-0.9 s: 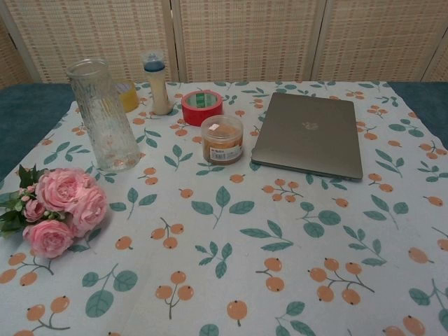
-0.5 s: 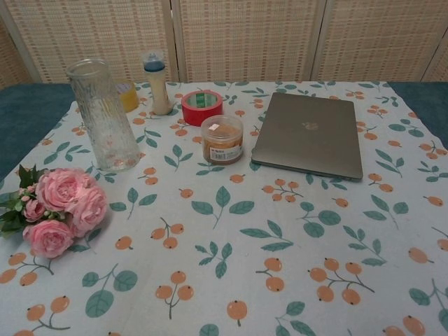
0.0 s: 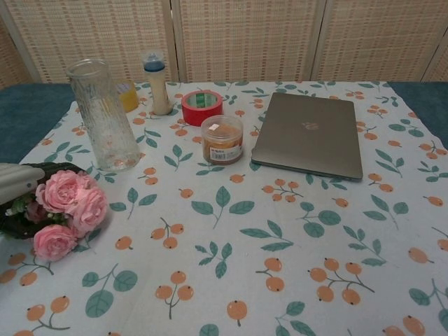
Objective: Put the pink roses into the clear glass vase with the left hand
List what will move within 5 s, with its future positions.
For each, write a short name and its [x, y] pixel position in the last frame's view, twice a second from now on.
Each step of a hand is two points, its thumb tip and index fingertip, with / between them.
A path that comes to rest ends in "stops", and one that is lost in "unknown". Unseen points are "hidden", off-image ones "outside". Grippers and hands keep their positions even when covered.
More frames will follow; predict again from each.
pink rose bouquet: [50, 212] [48, 201] [28, 109] [27, 28] [74, 25] [76, 29] [83, 52] [67, 58] [54, 58] stops
left robot hand: [50, 223]/[83, 173] [58, 204]/[64, 172] outside outside outside outside [97, 49]/[84, 27] outside outside outside outside

